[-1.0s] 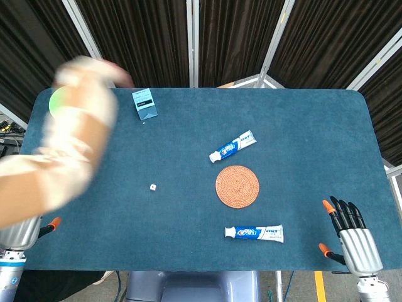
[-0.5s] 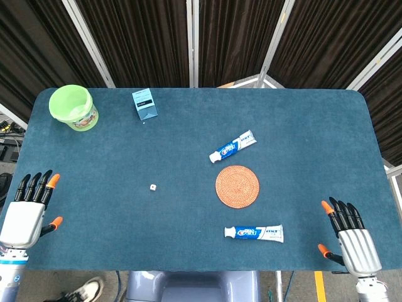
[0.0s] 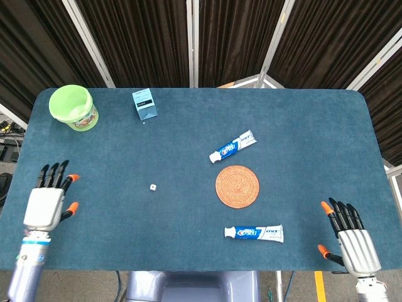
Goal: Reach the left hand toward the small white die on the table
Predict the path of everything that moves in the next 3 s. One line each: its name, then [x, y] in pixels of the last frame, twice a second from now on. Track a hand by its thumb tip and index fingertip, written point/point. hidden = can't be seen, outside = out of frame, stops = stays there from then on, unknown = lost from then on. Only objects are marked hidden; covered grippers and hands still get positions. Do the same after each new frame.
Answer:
small white die: [153, 187] [153, 187] [153, 187] [153, 187] hidden [159, 184] [170, 185]
left robot hand: [77, 203]/[79, 177] [121, 189]/[126, 172] [143, 191]/[148, 176] [151, 193]/[155, 179] [153, 193]/[158, 182] [159, 187]/[162, 180] [161, 179]/[171, 153]

